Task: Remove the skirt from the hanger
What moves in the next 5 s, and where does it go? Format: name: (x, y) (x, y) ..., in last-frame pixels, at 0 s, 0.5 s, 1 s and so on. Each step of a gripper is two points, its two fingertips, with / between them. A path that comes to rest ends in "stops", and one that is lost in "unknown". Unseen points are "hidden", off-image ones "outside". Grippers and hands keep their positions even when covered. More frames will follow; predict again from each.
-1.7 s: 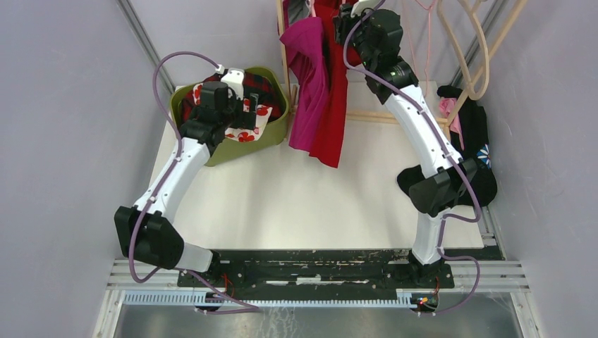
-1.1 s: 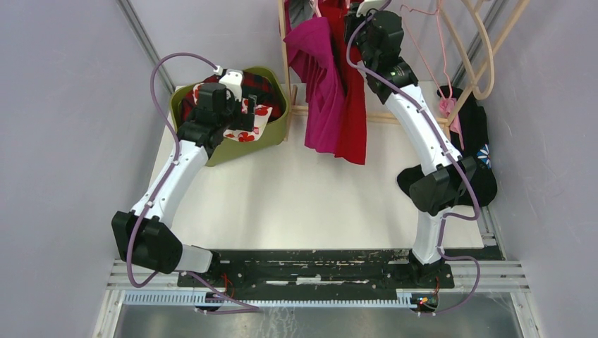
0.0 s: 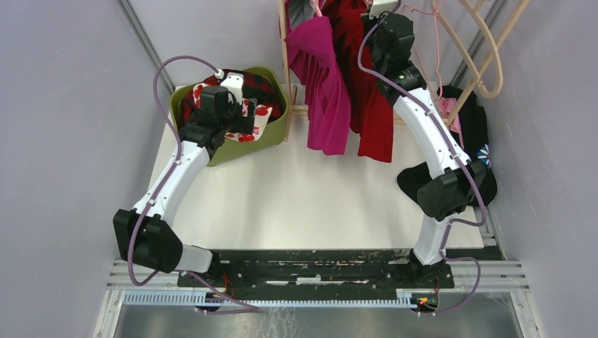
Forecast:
red pleated skirt: (366, 77) (370, 73) (374, 71) (374, 73) (374, 74) (373, 68) (370, 63) (365, 63) (377, 67) (379, 63) (377, 59)
pink wire hanger: (426, 41) (429, 40) (432, 39) (436, 40) (442, 41) (444, 41) (445, 41) (440, 41) (437, 41) (428, 41) (432, 41)
robot's right gripper: (375, 16)/(376, 15) (376, 14)/(389, 13) (370, 16)/(383, 14) (370, 12)/(387, 9) (372, 19)/(389, 15) (367, 25)/(383, 22) (367, 27)/(375, 26) (372, 27)/(374, 26) (388, 25)/(390, 24) (387, 23)/(389, 22) outside

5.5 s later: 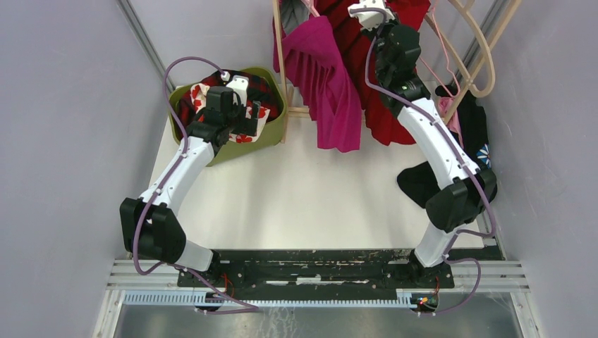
red pleated skirt: (381, 63) (385, 75) (395, 114) (403, 143) (407, 159) (407, 159) (406, 162) stops
pink plastic hanger: hidden (381, 4) (392, 48) (394, 77) (394, 91) (396, 95) stops
pink wire hanger: (439, 43) (443, 41) (439, 40) (434, 38) (429, 37) (429, 39) (429, 39) (427, 40) (422, 37) stops
robot's left gripper: (228, 118)/(254, 123) (231, 114)/(257, 120) (267, 81)/(292, 95) (350, 75)/(369, 103) (382, 99)/(401, 128) (362, 102)/(382, 129) (350, 82)/(374, 110) (356, 66)/(382, 96) (350, 80)/(369, 110) (360, 83)/(378, 113) (372, 100)/(376, 105)
robot's right gripper: (393, 14)/(396, 12) (396, 35)/(399, 34) (402, 87)/(405, 85) (410, 116)/(413, 114) (406, 123)/(409, 122) (409, 128)/(412, 127) stops

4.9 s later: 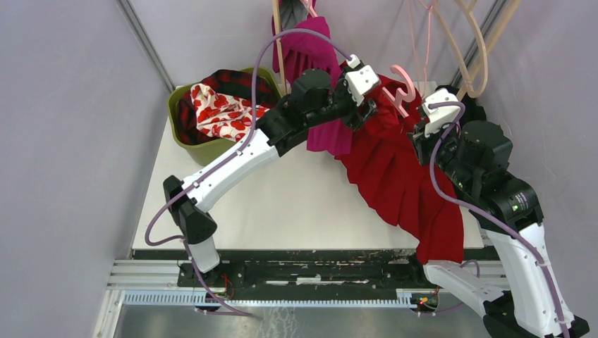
red pleated skirt: (406, 164) (404, 162) (402, 160) (404, 159) (405, 173) (391, 185) (379, 187) (376, 184) (364, 175) (339, 158) (310, 146)
pink plastic hanger: (397, 98) (394, 97) (391, 96) (391, 99) (384, 116) (371, 133) (361, 135) (356, 128) (348, 116) (337, 102) (336, 103)
magenta pleated skirt: (316, 80) (315, 80) (314, 80) (313, 81) (313, 83) (305, 76) (307, 65) (310, 62) (310, 60) stops
robot's left gripper: (368, 93)/(380, 111) (378, 107)/(378, 107) (383, 127)/(385, 131) (355, 120)/(360, 147) (326, 75)/(331, 102) (324, 103)/(326, 130) (339, 120)/(338, 148) (353, 123)/(350, 149) (342, 125)/(344, 137) (322, 102)/(328, 115) (306, 100)/(313, 111)
robot's right gripper: (409, 131)/(412, 129) (409, 130)/(412, 128) (403, 125)/(406, 123) (403, 124)/(406, 122) (400, 140)/(402, 138) (388, 158)/(390, 156) (382, 157)/(384, 155) (375, 151)/(377, 149) (367, 143)/(368, 141) (355, 118)/(361, 111) (367, 92)/(383, 76)

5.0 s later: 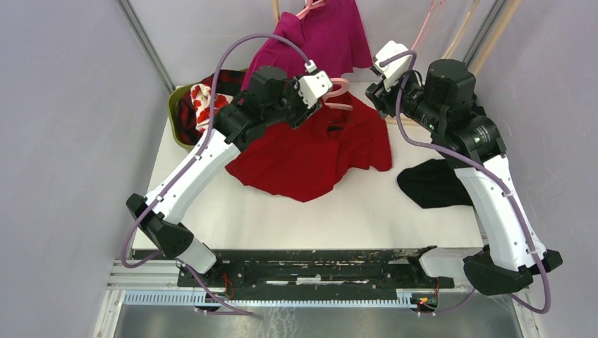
red pleated skirt: (310, 146) (305, 146) (305, 149) (306, 159) (306, 159) (303, 158) (311, 157) (322, 157) (334, 160) (346, 161) (339, 153)
pink plastic hanger: (336, 103) (335, 106) (337, 112) (342, 127) (339, 124) (336, 121) (332, 124) (343, 117) (349, 118) (348, 119) (342, 108)
pink wire hanger: (424, 30) (424, 31) (427, 35) (427, 38) (423, 39) stops
robot's left gripper: (306, 100)/(314, 111) (303, 94)/(311, 106) (310, 110)/(315, 123) (314, 115)/(318, 129) (315, 116)/(319, 130) (311, 115)/(315, 129) (315, 121)/(315, 121) (318, 116)/(318, 116) (309, 106)/(309, 106) (305, 103)/(305, 104) (309, 99)/(309, 99)
robot's right gripper: (367, 92)/(382, 76) (357, 105)/(369, 93) (344, 119)/(353, 107) (348, 142)/(355, 129) (343, 143)/(351, 130) (340, 134)/(348, 120) (345, 143)/(345, 143) (357, 130)/(357, 130) (371, 137)/(371, 137) (376, 138)/(376, 138) (354, 125)/(354, 125)

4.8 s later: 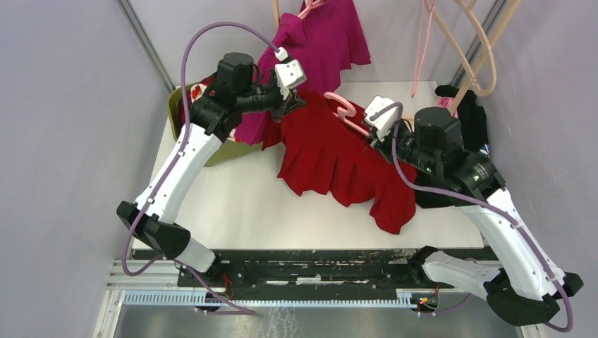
red pleated skirt: (342, 157) (335, 148) (328, 139) (318, 125) (316, 110) (343, 130) (341, 167) (326, 174) (303, 156) (282, 143) (283, 156)
pink plastic hanger: (347, 117) (337, 97) (328, 78) (323, 63) (318, 52) (334, 56) hidden hidden hidden hidden hidden
magenta pleated skirt: (306, 63) (304, 60) (301, 56) (298, 55) (296, 54) (310, 56) (311, 57) (312, 57) stops
robot's left gripper: (305, 101)/(305, 101) (321, 102)/(321, 102) (327, 96)/(327, 96) (338, 84)/(338, 84) (341, 93)/(341, 93) (352, 106)/(352, 106) (359, 126)/(359, 126) (354, 141)/(354, 141) (335, 110)/(335, 110) (277, 98)/(277, 98) (286, 91)/(286, 91)
robot's right gripper: (369, 134)/(369, 134) (342, 115)/(342, 115) (339, 102)/(339, 102) (341, 88)/(341, 88) (341, 73)/(341, 73) (358, 79)/(358, 79) (346, 55)/(346, 55) (372, 42)/(372, 42) (385, 75)/(386, 75) (362, 100)/(373, 93) (325, 114)/(336, 102)

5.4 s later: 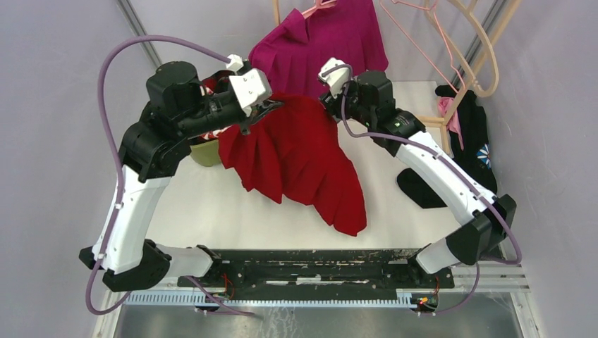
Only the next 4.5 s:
red pleated skirt: (292, 157) (286, 152) (285, 128) (282, 131) (282, 141) (299, 143) (299, 158) (298, 168) (297, 174) (292, 176)
robot's left gripper: (284, 100)/(284, 100) (282, 97)/(282, 97) (293, 75)/(293, 75) (250, 86)/(250, 86) (274, 96)/(274, 96) (290, 113)/(290, 113) (308, 104)/(308, 104) (306, 106)/(306, 106) (304, 106)/(304, 107) (262, 68)/(262, 68)
robot's right gripper: (326, 103)/(338, 90) (315, 123)/(322, 113) (316, 142)/(322, 132) (333, 110)/(347, 98) (329, 97)/(342, 86) (323, 102)/(335, 91) (298, 141)/(304, 132) (296, 155)/(303, 149) (302, 159)/(309, 154) (285, 156)/(293, 147)

